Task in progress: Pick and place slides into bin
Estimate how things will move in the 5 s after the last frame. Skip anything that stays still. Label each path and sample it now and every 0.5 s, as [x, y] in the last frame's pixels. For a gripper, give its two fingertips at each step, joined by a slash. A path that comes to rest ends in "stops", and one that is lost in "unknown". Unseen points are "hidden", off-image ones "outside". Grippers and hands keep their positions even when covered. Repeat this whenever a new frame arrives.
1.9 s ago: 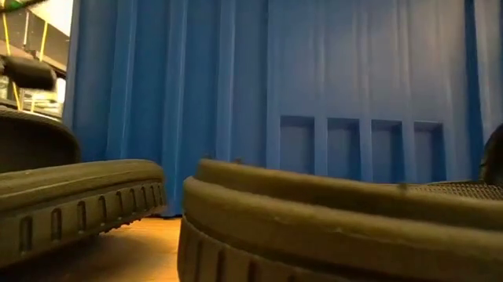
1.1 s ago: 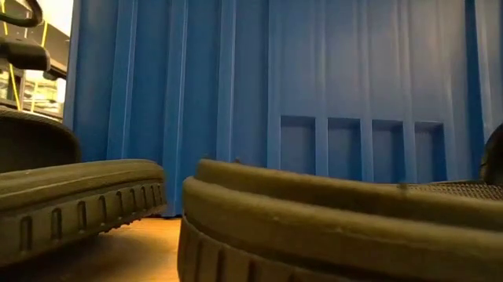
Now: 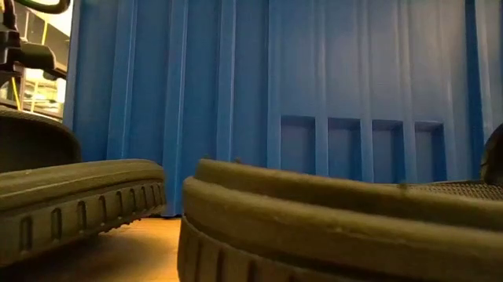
left gripper: outside outside outside [14, 153]/[2, 153] [12, 153]/[2, 153] [6, 157]/[0, 157] outside outside [6, 161]/[0, 161] [8, 155]/[0, 155] [15, 153]/[2, 153]

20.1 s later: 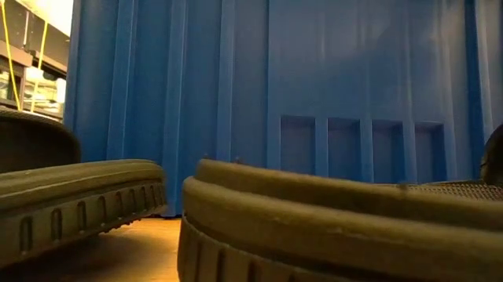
black slide sandal: [377, 223] [377, 223] [351, 217] [374, 201] [440, 153] hidden hidden hidden hidden hidden hidden
blue plastic bin: [303, 103] [303, 103] [303, 103] [303, 103] [303, 103] [303, 103] [303, 103] [303, 103] [303, 103] [293, 103] [273, 103]

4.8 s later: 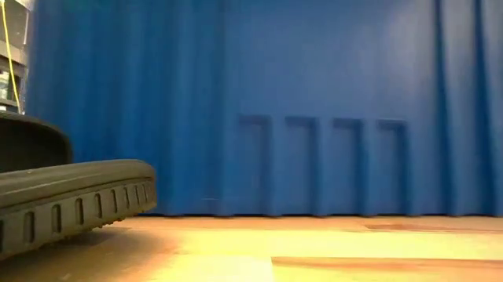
blue plastic bin: [279, 103] [264, 103] [258, 103] stops

